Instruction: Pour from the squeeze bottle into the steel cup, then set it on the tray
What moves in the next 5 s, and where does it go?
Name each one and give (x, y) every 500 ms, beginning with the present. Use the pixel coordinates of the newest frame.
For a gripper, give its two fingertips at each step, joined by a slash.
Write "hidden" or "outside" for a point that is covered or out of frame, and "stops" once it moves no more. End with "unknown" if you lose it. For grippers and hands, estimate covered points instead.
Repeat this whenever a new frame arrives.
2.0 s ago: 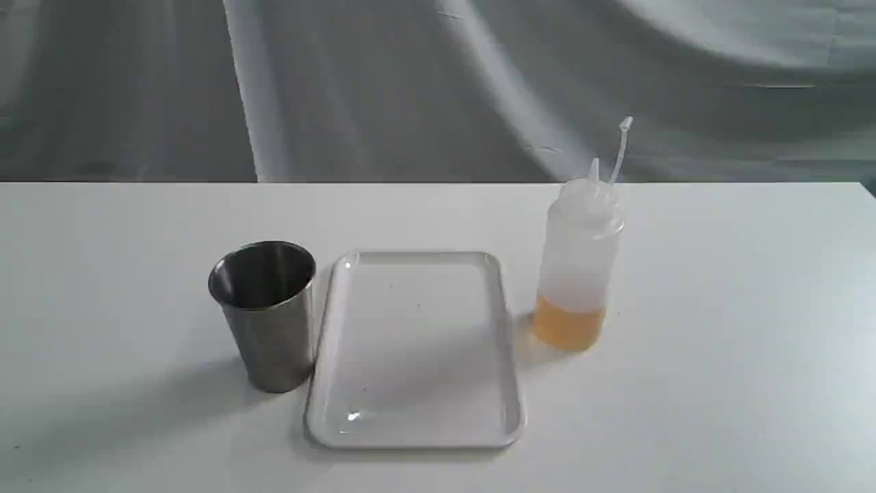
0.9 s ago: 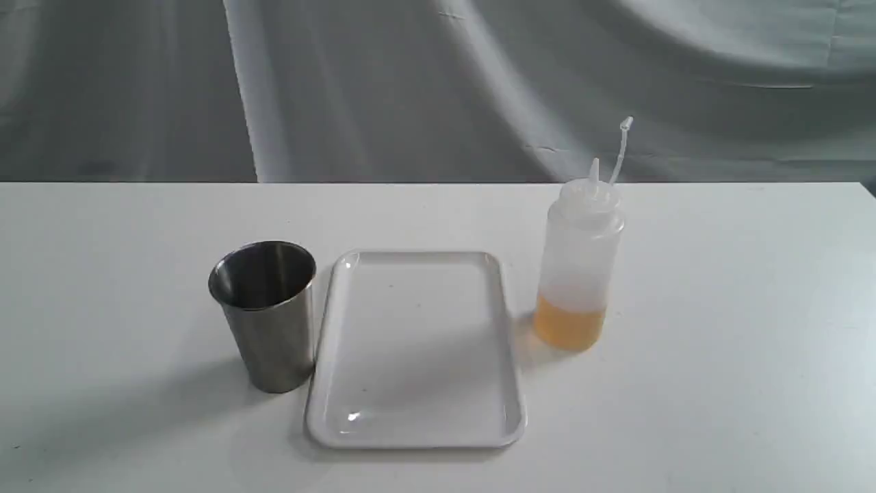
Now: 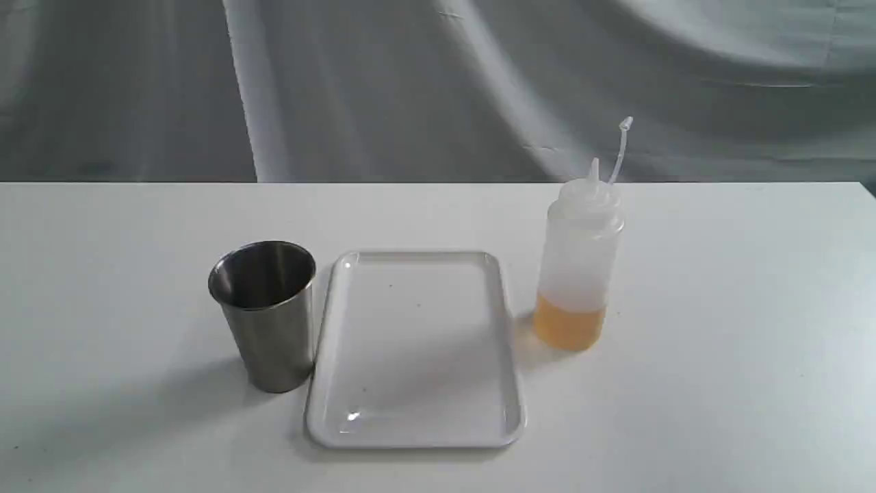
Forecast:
robot's right gripper: outside outside (771, 164)/(771, 164) (660, 314)/(660, 314) (636, 349)/(636, 349) (618, 348)/(653, 338) (583, 356)/(687, 331) (563, 317)/(663, 301) (538, 295)/(633, 287) (528, 280)/(616, 276) (531, 281)/(611, 278)

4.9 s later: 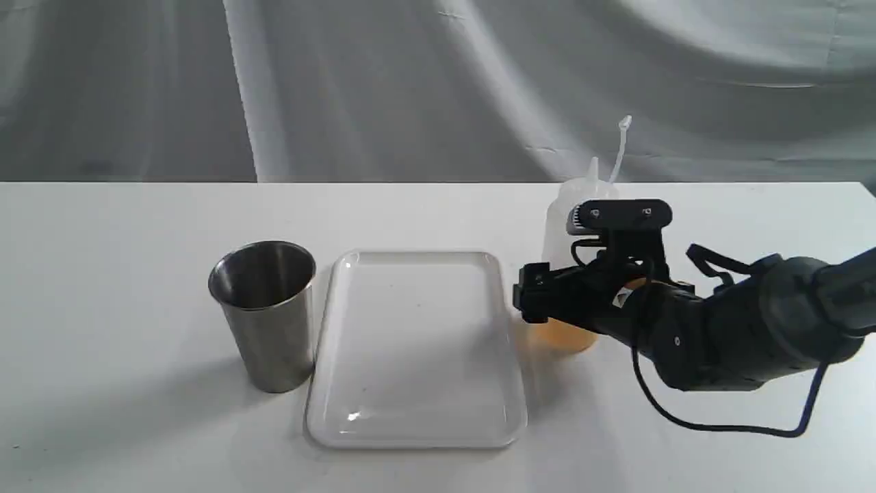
translucent squeeze bottle with amber liquid: (576, 266) (571, 266) (583, 163) (531, 90) (394, 129) (349, 186) (374, 202) (398, 218) (410, 221) (417, 229) (411, 218)
robot's right gripper: (529, 282)/(613, 278) (534, 285)/(598, 280) (538, 209)/(607, 193) (494, 144)/(564, 100) (389, 175)/(449, 114) (356, 232)/(404, 164) (416, 251)/(450, 177) (441, 281)/(467, 208) (449, 271)/(473, 197) (458, 262)/(468, 186) (441, 239)/(449, 163)

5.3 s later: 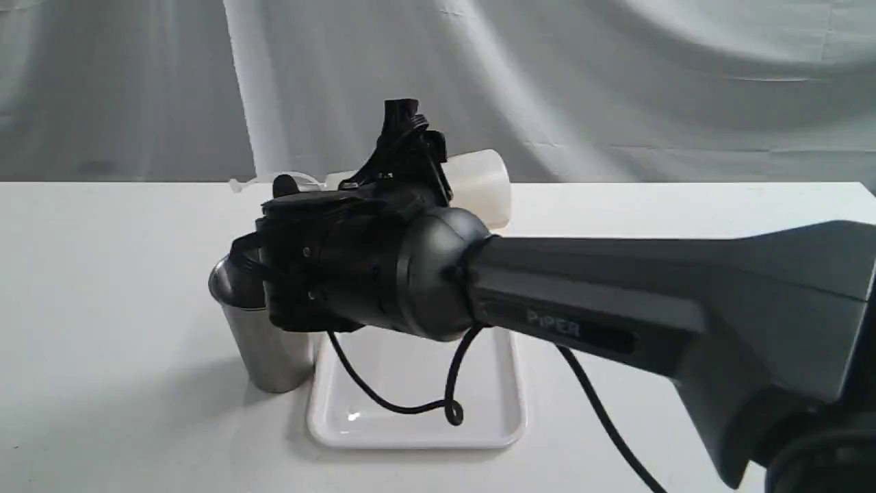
translucent squeeze bottle with amber liquid: (400, 201) (404, 185) (407, 173) (407, 162) (399, 159) (397, 156) (397, 151) (397, 147) (397, 148) (398, 150) (396, 156)
robot's right gripper: (441, 234)/(437, 157) (450, 212)/(433, 137) (452, 193)/(425, 119) (451, 176)/(419, 104) (441, 171)/(400, 102) (441, 164)/(395, 98) (439, 155)/(391, 90) (439, 150)/(388, 88) (439, 147)/(386, 85) (439, 148)/(387, 86) (437, 164)/(398, 95)

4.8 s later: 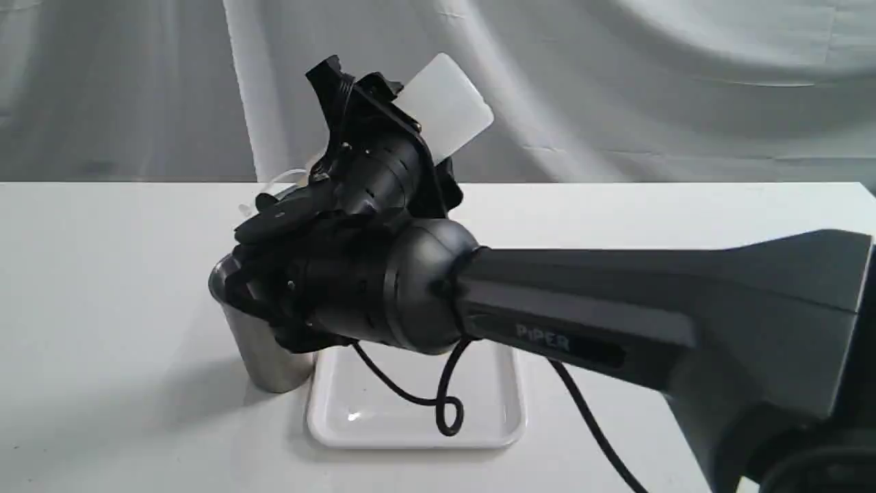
translucent squeeze bottle with amber liquid: (398, 151) (393, 163) (393, 179) (402, 162) (402, 104) (433, 85) (449, 79) (462, 64) (454, 53) (462, 108) (464, 181)
robot's right gripper: (439, 156)/(393, 90) (437, 184)/(410, 111) (428, 218)/(438, 143) (415, 211)/(457, 149) (414, 170)/(472, 112) (408, 151)/(480, 105) (422, 125)/(502, 92) (421, 96)/(505, 83) (384, 86)/(466, 72) (422, 149)/(494, 131) (422, 204)/(489, 190)

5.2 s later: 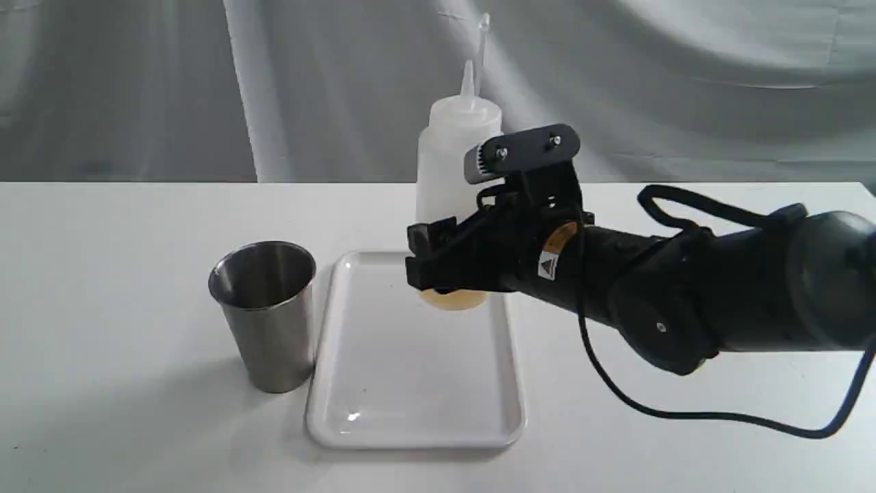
translucent squeeze bottle with amber liquid: (458, 203) (441, 235) (430, 248) (423, 258) (416, 267) (409, 277) (412, 280) (415, 283) (419, 285) stops
robot's right gripper: (416, 236)/(480, 219) (406, 271)/(467, 248) (400, 291)/(459, 266) (382, 276)/(439, 251) (386, 298)/(442, 271) (380, 312)/(436, 284) (381, 314)/(437, 286) (379, 322)/(436, 282) (374, 325)/(441, 278) (370, 288)/(440, 243) (363, 183)/(445, 139)

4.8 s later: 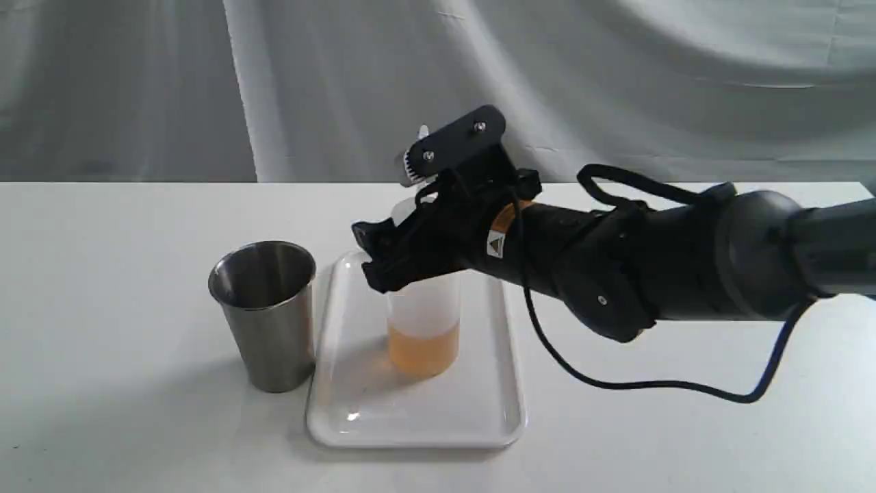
robot's right gripper: (364, 236)/(440, 191) (388, 122)/(475, 75) (525, 75)/(562, 58) (696, 100)/(696, 100) (800, 209)/(800, 209) outside outside outside outside outside outside

